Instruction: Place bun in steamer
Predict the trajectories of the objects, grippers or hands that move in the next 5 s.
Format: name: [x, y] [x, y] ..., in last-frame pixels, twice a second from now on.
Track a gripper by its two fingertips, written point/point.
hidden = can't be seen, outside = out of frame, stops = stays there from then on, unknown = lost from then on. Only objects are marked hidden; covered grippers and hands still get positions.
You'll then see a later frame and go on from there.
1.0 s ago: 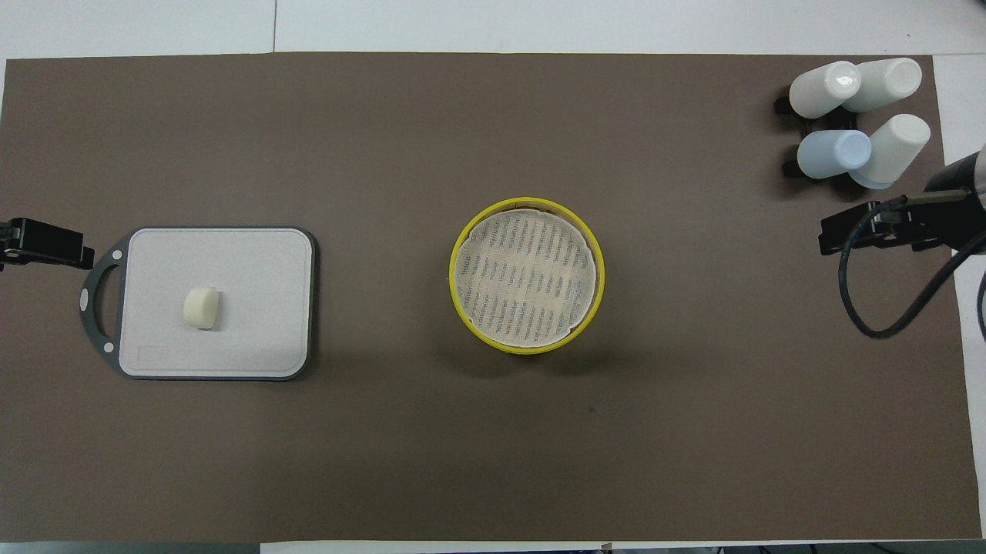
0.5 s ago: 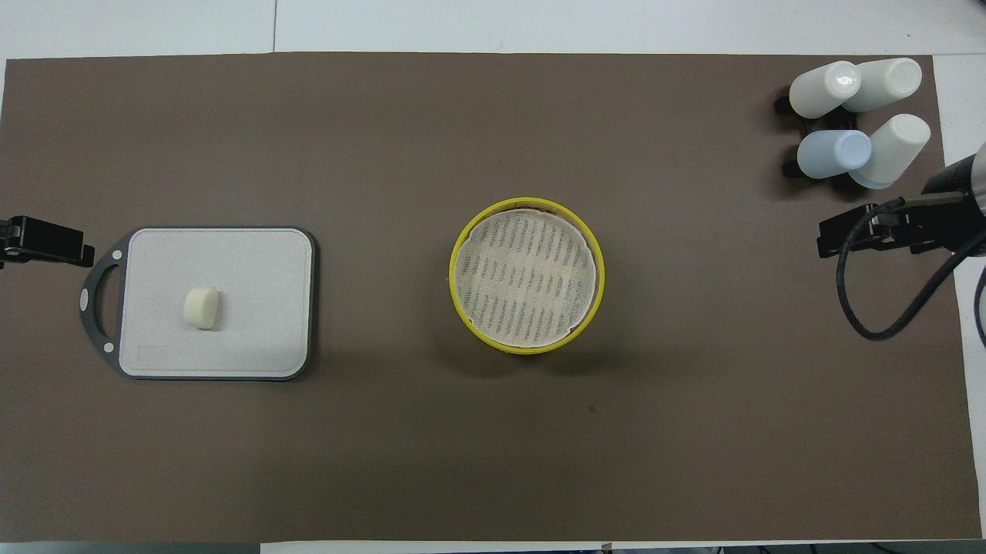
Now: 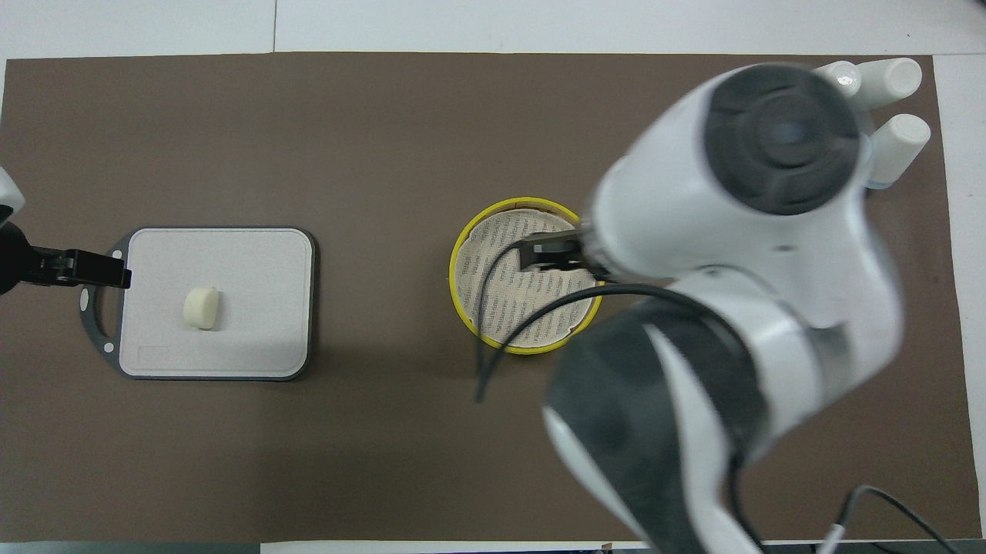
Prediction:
white bun: [200, 308] [200, 308] [200, 308] [209, 290] [348, 249] hidden hidden [515, 275] hidden hidden hidden
yellow-rimmed woven steamer lid: [527, 275] [527, 275] [533, 274] [767, 248] [924, 248] [959, 253] [870, 259] [657, 273] [559, 283] [532, 282] [521, 267]
robot's left gripper: [121, 277]/[46, 276] [214, 323]/[158, 317] [223, 317]/[174, 311] [209, 307]/[189, 305] [341, 223]/[318, 230] [518, 271]/[498, 277] [527, 272]/[493, 283] [382, 240]/[318, 267] [127, 270]/[46, 282] [92, 283]/[11, 288] [77, 277]/outside
robot's right gripper: [612, 255]/[533, 261] [478, 267]/[419, 269] [474, 274]/[450, 275] [600, 242]/[593, 244] [888, 260]/[880, 263] [896, 271]/[890, 273] [867, 262]/[860, 265] [595, 273]/[588, 274] [478, 287]/[472, 288] [454, 274]/[448, 274] [447, 264]/[441, 263]

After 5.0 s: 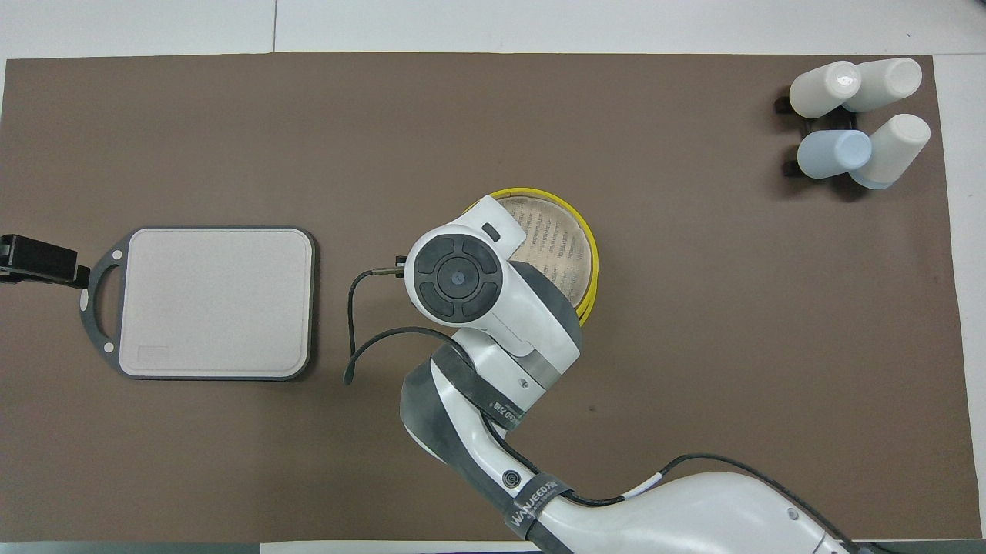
robot's right gripper: [447, 264]/[441, 264] [452, 272]/[446, 272] [456, 277]/[450, 276] [452, 274]/[447, 273] [463, 275]/[424, 270] [580, 237]/[508, 224] [970, 244]/[882, 248] outside/[914, 266] outside/[934, 253] outside/[918, 246] outside/[909, 246]

